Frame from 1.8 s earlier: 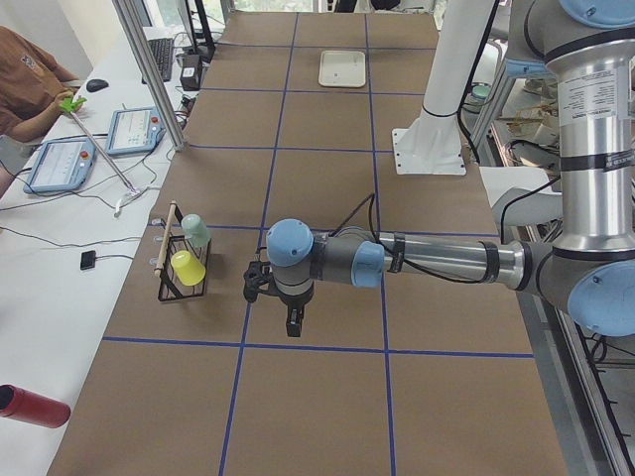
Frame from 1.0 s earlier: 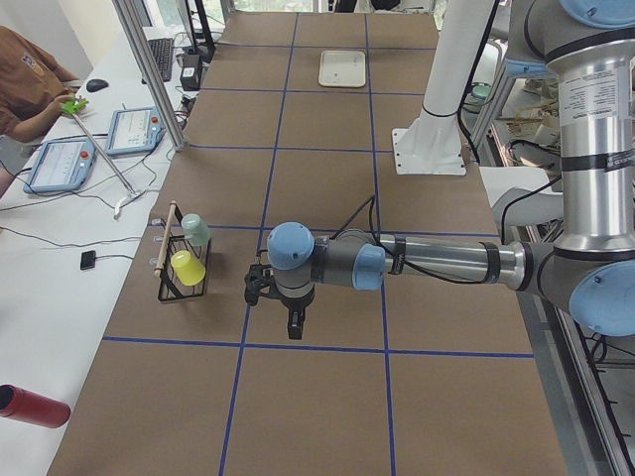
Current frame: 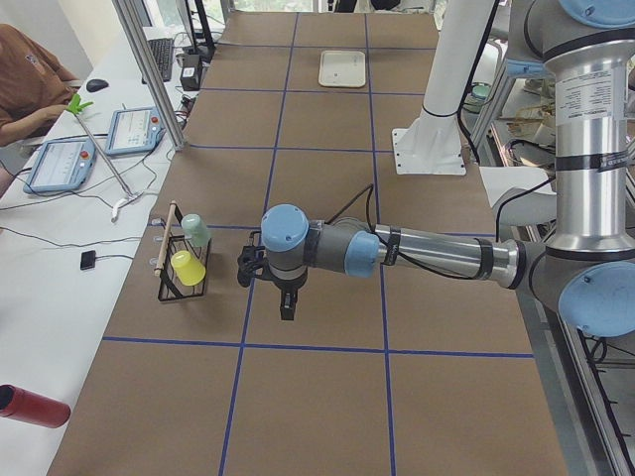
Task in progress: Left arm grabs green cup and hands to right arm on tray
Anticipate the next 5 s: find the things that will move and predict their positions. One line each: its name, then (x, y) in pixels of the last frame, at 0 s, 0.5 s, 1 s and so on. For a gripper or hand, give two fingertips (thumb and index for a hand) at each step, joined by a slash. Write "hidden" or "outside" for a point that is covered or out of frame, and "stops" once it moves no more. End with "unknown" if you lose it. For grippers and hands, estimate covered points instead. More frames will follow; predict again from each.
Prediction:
hand on the left: (65, 105)/(67, 109) outside outside outside outside (47, 111)/(56, 118) outside outside outside outside outside
robot's left gripper: (289, 311)/(293, 277) (268, 279)/(273, 248) (256, 241)/(259, 214) (229, 225)/(234, 202) (212, 227)/(217, 205) (202, 229)/(208, 207) (198, 233)/(204, 211) (195, 234)/(202, 213) stops

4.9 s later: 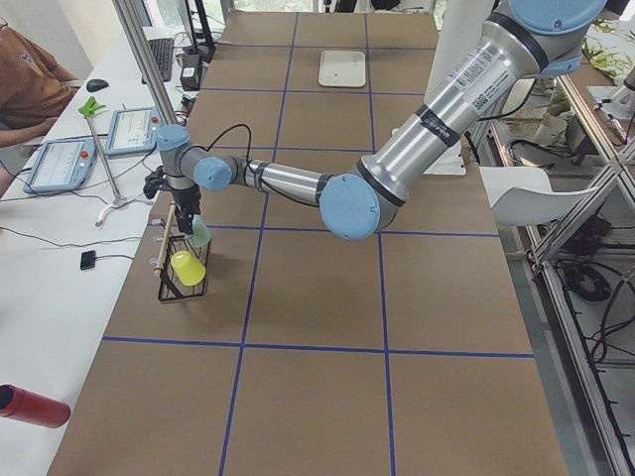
pale green cup: (197, 231) (200, 214) (202, 197) (204, 180) hidden hidden hidden hidden hidden hidden (300, 60)
robot's left gripper: (191, 235)/(198, 215) (191, 230)/(196, 216) (186, 210)/(191, 194) (200, 184)/(204, 168) (255, 132)/(251, 115) (297, 97)/(289, 81) (302, 90)/(292, 74) (300, 88)/(290, 73) (298, 83)/(287, 68) (299, 78)/(287, 63) (307, 67)/(292, 54)
robot's right gripper: (329, 12)/(327, 5) (329, 12)/(327, 5) (328, 12)/(326, 5) (327, 12)/(325, 5) (324, 14)/(321, 9) (317, 11)/(314, 13) (300, 22)/(296, 21) (282, 36)/(282, 34) (280, 45)/(283, 46) (283, 51)/(287, 57) (292, 40)/(297, 53)

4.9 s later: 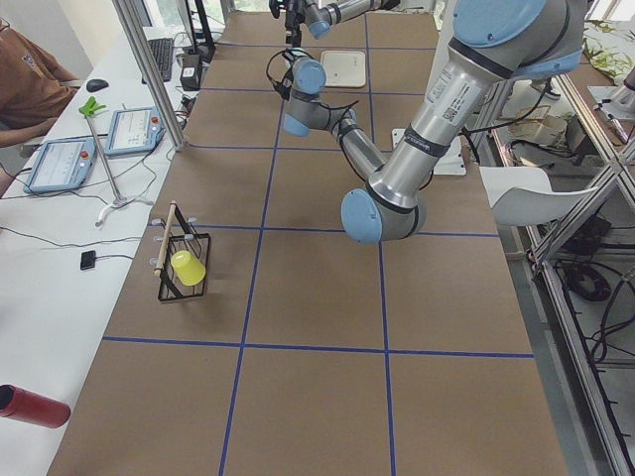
pale green cup: (299, 63) (305, 44) (311, 29) (313, 23) (316, 16) (319, 16) (322, 16) (322, 17) (314, 26) (301, 40) (295, 43)
robot's left gripper: (305, 70)/(291, 56) (313, 52)/(297, 41) (323, 39)/(306, 30) (330, 28)/(312, 20) (327, 27)/(310, 19) (326, 29)/(309, 21) (328, 30)/(311, 23) (333, 33)/(309, 22) (326, 47)/(304, 31) (301, 90)/(284, 67) (283, 134)/(269, 109)
robot's right gripper: (290, 42)/(295, 54) (302, 33)/(308, 53) (312, 24)/(317, 48) (316, 21)/(321, 46) (321, 19)/(325, 43) (324, 23)/(326, 38) (325, 28)/(326, 34) (325, 30)/(325, 31) (318, 35)/(318, 36) (302, 51)/(302, 51) (291, 37)/(291, 38)

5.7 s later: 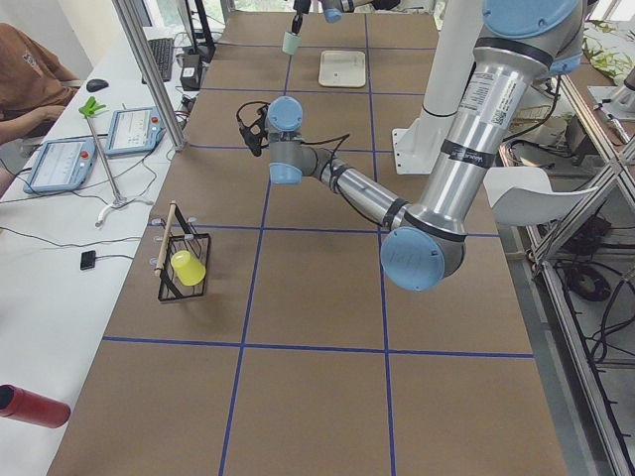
pale green cup: (291, 43) (308, 46) (326, 50) (339, 53) (340, 57) (342, 60) stops
hand on the right: outside outside outside outside outside (86, 73)/(92, 69) (73, 83)/(78, 83) (49, 102)/(53, 107) (25, 120)/(27, 132) (22, 111)/(22, 123) (24, 95)/(22, 105)
robot's left gripper: (279, 147)/(265, 122) (276, 153)/(262, 128) (275, 157)/(261, 132) (275, 156)/(262, 131) (275, 154)/(262, 129) (275, 154)/(262, 129) (273, 154)/(260, 129) (261, 165)/(251, 137) (237, 222)/(238, 193) (231, 290)/(242, 259) (253, 317)/(264, 285)
robot's right gripper: (294, 42)/(294, 42) (312, 39)/(312, 39) (334, 43)/(334, 42) (341, 50)/(341, 49) (344, 54)/(344, 54) (343, 57)/(343, 56) (341, 49)/(339, 44) (332, 26)/(331, 20) (322, 9)/(321, 2) (320, 5)/outside (322, 12)/(321, 5)

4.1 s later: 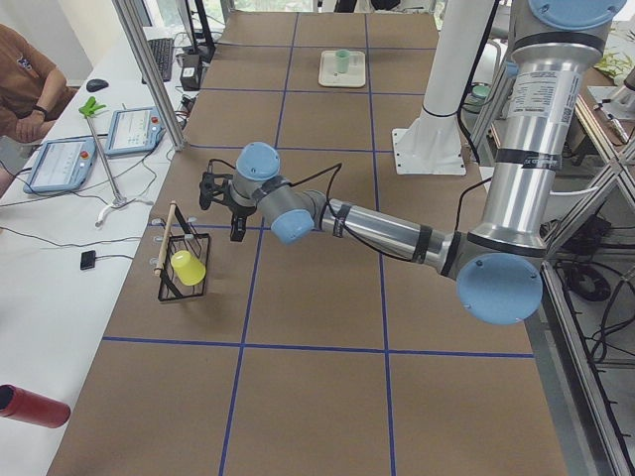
hand on the left: outside outside outside (40, 71)/(50, 75) (37, 64)/(47, 70) (51, 77)/(61, 86) (72, 96)/(81, 106) (81, 97)/(86, 102) (79, 96)/(83, 101) stops
hand on the right: (20, 124)/(22, 137) (22, 108)/(22, 119) (24, 92)/(22, 101) (27, 75)/(22, 83) (22, 67)/(13, 73) (44, 81)/(37, 89) (71, 102)/(69, 112) (72, 103)/(68, 113) (78, 102)/(75, 112) (83, 101)/(81, 111) (86, 100)/(83, 110)
robot's left gripper: (234, 236)/(237, 207) (233, 300)/(245, 270) (259, 314)/(269, 281) (275, 304)/(282, 270) (285, 306)/(291, 272) (297, 318)/(302, 284) (306, 327)/(310, 292) stops

